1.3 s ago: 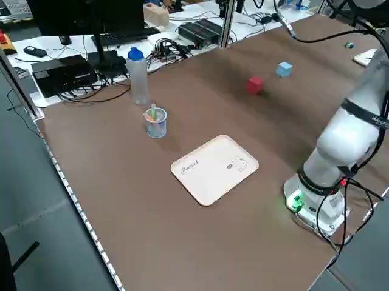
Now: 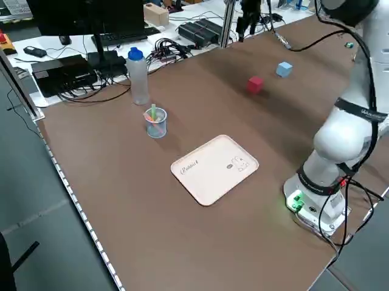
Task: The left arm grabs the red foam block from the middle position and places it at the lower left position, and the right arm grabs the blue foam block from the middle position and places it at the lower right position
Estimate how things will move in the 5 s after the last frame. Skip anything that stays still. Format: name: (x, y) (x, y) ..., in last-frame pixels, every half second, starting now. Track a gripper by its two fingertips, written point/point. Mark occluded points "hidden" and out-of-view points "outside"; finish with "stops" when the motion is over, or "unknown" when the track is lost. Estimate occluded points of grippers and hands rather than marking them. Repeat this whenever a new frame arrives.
red foam block: (255, 85) (255, 85) (255, 85) (255, 85) (255, 85) (246, 72) (236, 80) (224, 102) (212, 124) (201, 144) (202, 151)
blue foam block: (284, 69) (284, 69) (284, 69) (284, 69) (284, 69) (284, 69) (285, 66) (286, 61) (291, 51) (306, 26) hidden
left gripper: (241, 42)/(252, 34) (246, 65)/(255, 58) (249, 73)/(257, 66) (252, 80)/(258, 74) (255, 88)/(260, 81) (247, 75)/(251, 68) (236, 83)/(240, 76) (224, 104)/(228, 97) (212, 127)/(215, 119) (201, 145)/(204, 136) (199, 133)/(205, 123)
right gripper: outside outside outside outside (281, 63)/(292, 61) (282, 67)/(291, 64) (283, 65)/(291, 62) (284, 60)/(292, 57) (289, 50)/(296, 47) (303, 25)/(311, 22) outside

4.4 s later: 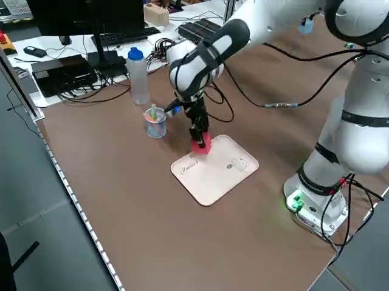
red foam block: (201, 143) (202, 150) (203, 156) (204, 163) stops
blue foam block: (306, 26) hidden hidden hidden hidden hidden (376, 48) hidden hidden hidden hidden
left gripper: (202, 147)/(204, 138) (200, 135)/(205, 126) (198, 123)/(205, 114) (196, 112)/(205, 101) (185, 66)/(199, 57) (204, 30)/(220, 23) (223, 9)/(240, 4) (231, 7)/(247, 2) stops
right gripper: (303, 25)/(311, 22) outside outside outside outside outside (377, 47)/(384, 44) (382, 48)/(388, 45) outside outside outside

